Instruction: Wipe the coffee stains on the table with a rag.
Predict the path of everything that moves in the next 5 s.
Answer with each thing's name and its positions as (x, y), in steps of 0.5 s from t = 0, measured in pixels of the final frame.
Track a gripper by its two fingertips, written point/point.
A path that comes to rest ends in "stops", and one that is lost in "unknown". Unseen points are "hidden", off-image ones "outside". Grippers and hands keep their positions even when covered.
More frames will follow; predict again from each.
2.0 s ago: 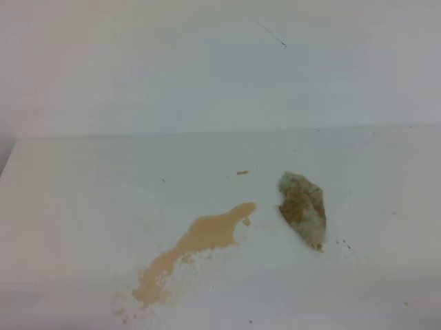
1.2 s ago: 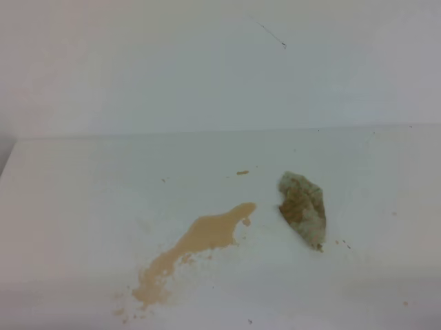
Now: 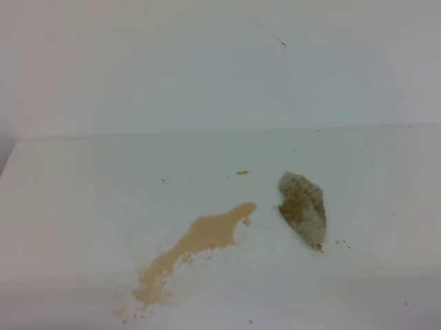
stained green rag: (304, 209) (304, 209) (304, 209) (304, 209) (304, 209) (304, 209) (304, 209) (304, 209) (304, 209) (303, 209) (291, 210)
robot's right gripper: outside outside outside outside outside outside (332, 152)/(362, 137) (294, 182)/(325, 168) (274, 185)/(303, 166) (285, 195)/(301, 185) (275, 184)/(277, 184)

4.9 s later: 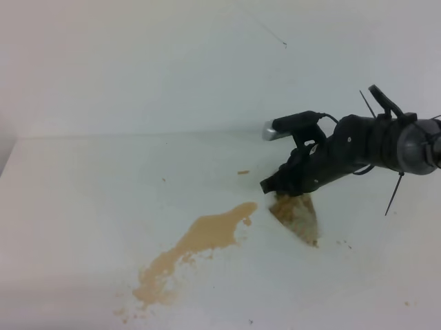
stained green rag: (295, 210) (266, 206) (230, 212) (209, 227) (186, 243) (160, 262) (133, 280) (124, 292) (134, 292) (132, 292) (152, 274)
robot's right gripper: (279, 186)/(281, 185) (247, 180)/(250, 180) (210, 191)/(212, 190) (185, 208)/(188, 207) (160, 222)/(162, 220) (128, 239)/(130, 238) (91, 233)/(94, 232) (117, 260)/(121, 256) (125, 269)/(142, 232) (133, 299)/(146, 253) (161, 282)/(167, 260)

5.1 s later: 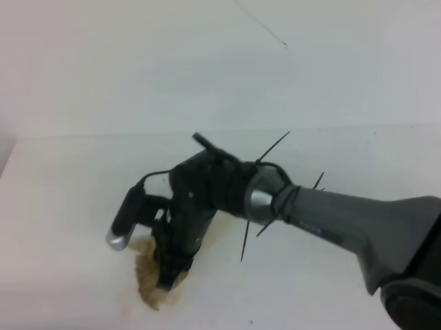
stained green rag: (156, 271) (211, 221) (262, 193) (322, 163) (330, 204) (330, 220) stops
robot's right gripper: (171, 271)/(177, 251) (229, 221)/(235, 205) (266, 188)/(274, 173) (320, 151)/(332, 138) (329, 196)/(351, 179) (336, 156)/(370, 130) outside outside outside outside outside

